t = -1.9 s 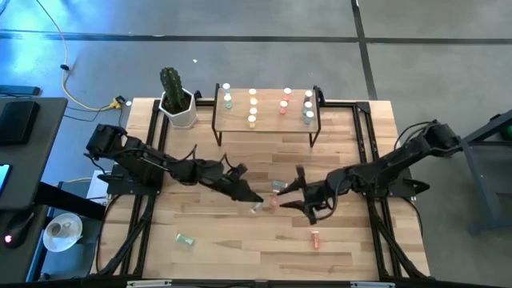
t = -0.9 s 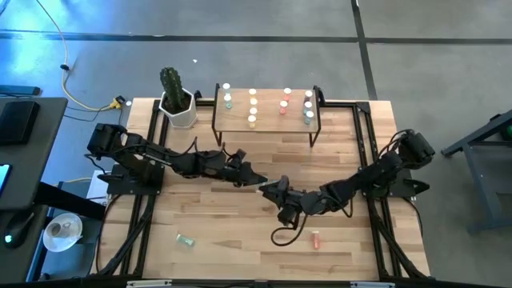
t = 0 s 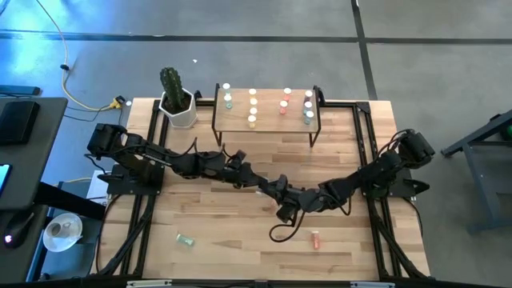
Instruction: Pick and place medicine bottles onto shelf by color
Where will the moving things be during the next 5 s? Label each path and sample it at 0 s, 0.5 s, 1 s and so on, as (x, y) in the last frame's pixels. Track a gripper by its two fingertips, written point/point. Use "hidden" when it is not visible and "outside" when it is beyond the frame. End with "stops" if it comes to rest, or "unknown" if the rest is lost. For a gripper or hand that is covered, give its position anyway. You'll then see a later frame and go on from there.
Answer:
green medicine bottle with white cap: (263, 187) (263, 187) (263, 188) (262, 186) (265, 182) (265, 183) (265, 180) (265, 175) stops
robot's left gripper: (266, 183)/(267, 182) (266, 183)/(267, 182) (266, 183)/(267, 184) (266, 176)/(266, 179) (266, 166)/(264, 170) (265, 165)/(261, 174) (268, 170)/(264, 181) (269, 178)/(266, 190) (270, 172)/(268, 184) (270, 172)/(268, 184) (269, 171)/(268, 180)
robot's right gripper: (260, 189)/(259, 186) (260, 188)/(259, 186) (259, 189)/(258, 187) (260, 186)/(259, 184) (261, 184)/(261, 181) (264, 185)/(265, 181) (268, 174)/(270, 169) (263, 175)/(264, 170) stops

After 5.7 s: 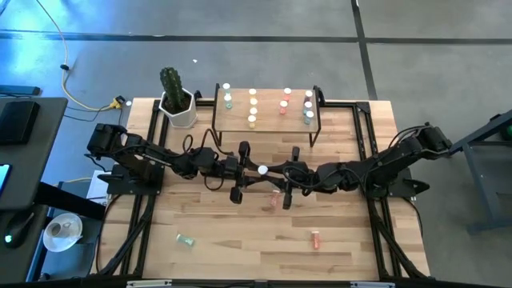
green medicine bottle with white cap: (263, 173) (264, 172) (263, 166) (246, 153) (225, 142) (218, 134) (218, 128) stops
robot's left gripper: (269, 173)/(268, 179) (270, 172)/(269, 177) (269, 165)/(270, 170) (253, 153)/(254, 159) (226, 137)/(228, 141) (222, 134)/(225, 139) (220, 126)/(223, 130) (221, 124)/(224, 128) (222, 125)/(224, 129) stops
robot's right gripper: (261, 173)/(262, 169) (261, 176)/(263, 167) (265, 172)/(268, 163) (268, 175)/(271, 167) (268, 167)/(270, 159) (257, 154)/(261, 144) (251, 129)/(256, 120) (246, 111)/(250, 100) (226, 117)/(228, 107) (220, 129)/(221, 119) (220, 131)/(220, 120)

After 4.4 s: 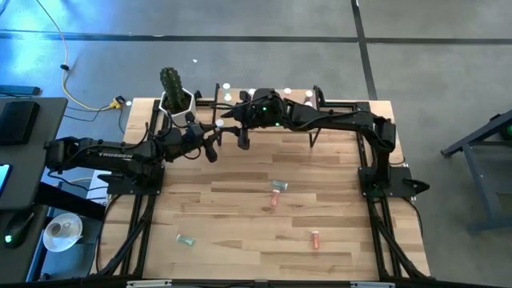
green medicine bottle with white cap: (220, 126) (220, 128) (221, 129) (221, 130) (221, 130) (223, 125) (228, 114) (229, 105) (228, 102) (227, 105) (225, 111)
robot's left gripper: (222, 125)/(224, 129) (224, 127)/(226, 131) (225, 127)/(227, 132) (225, 127)/(227, 132) (225, 128)/(227, 132) (225, 126)/(228, 134) (224, 126)/(228, 135) (214, 121)/(219, 130) (207, 118)/(213, 127) stops
robot's right gripper: (221, 128)/(222, 117) (220, 130)/(220, 120) (220, 131)/(220, 122) (219, 131)/(220, 124) (220, 131)/(220, 125) (221, 132)/(221, 127) (224, 122)/(224, 116) (228, 101)/(229, 96) (221, 106)/(223, 102) stops

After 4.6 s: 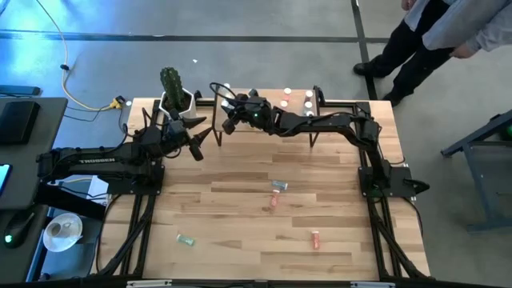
green medicine bottle with white cap: (226, 106) (225, 112) (224, 118) (222, 124) (221, 127) (220, 128) (220, 128) (220, 129) (219, 133) stops
robot's left gripper: (207, 118)/(213, 127) (208, 120)/(214, 129) (211, 118)/(216, 128) (218, 121)/(223, 131) (221, 124)/(224, 132) (222, 127)/(224, 132) (222, 127)/(224, 132) (222, 125)/(224, 130) (225, 130)/(226, 136) stops
robot's right gripper: (222, 105)/(226, 101) (220, 108)/(223, 104) (221, 118)/(223, 113) (219, 125)/(220, 120) (218, 129)/(219, 123) (218, 131)/(218, 125) (217, 132)/(218, 123) (231, 131)/(231, 119) (227, 141)/(225, 129) (221, 139)/(220, 127) (218, 137)/(217, 128)

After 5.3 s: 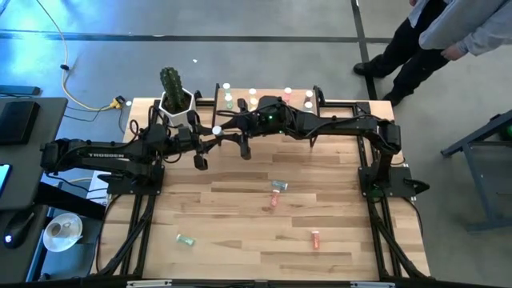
green medicine bottle with white cap: (218, 134) (218, 133) (225, 132) (232, 138) (231, 152) (230, 155) (230, 154) (229, 153) stops
robot's left gripper: (224, 131)/(225, 137) (224, 131)/(225, 137) (221, 126)/(225, 138) (222, 133)/(225, 145) (223, 144)/(225, 155) (225, 148)/(226, 159) (225, 148)/(226, 160) (225, 147)/(226, 158) stops
robot's right gripper: (218, 136)/(218, 129) (218, 134)/(218, 130) (224, 131)/(224, 127) (232, 143)/(232, 140) (229, 158)/(229, 155) (228, 160)/(228, 156) (228, 159)/(228, 156) (226, 159)/(226, 156) (226, 159)/(226, 156) (226, 159)/(226, 155) (227, 157)/(227, 150)

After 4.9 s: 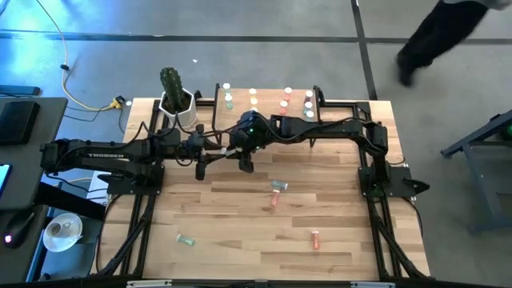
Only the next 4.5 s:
green medicine bottle with white cap: (229, 152) (225, 137) (223, 124) (225, 116) (227, 109) stops
robot's left gripper: (226, 149)/(226, 155) (225, 143)/(226, 149) (217, 110)/(218, 117) (224, 102)/(226, 108) (227, 106)/(229, 112) (229, 107)/(231, 112) (227, 107)/(229, 113) (226, 104)/(230, 112) (219, 100)/(223, 109) (209, 104)/(215, 113)
robot's right gripper: (227, 158)/(226, 151) (234, 148)/(234, 141) (248, 120)/(249, 112) (253, 118)/(254, 111) (253, 118)/(254, 111) (253, 119)/(254, 111) (253, 119)/(255, 112) (254, 119)/(255, 112) (254, 120)/(255, 113) (264, 132)/(265, 125)

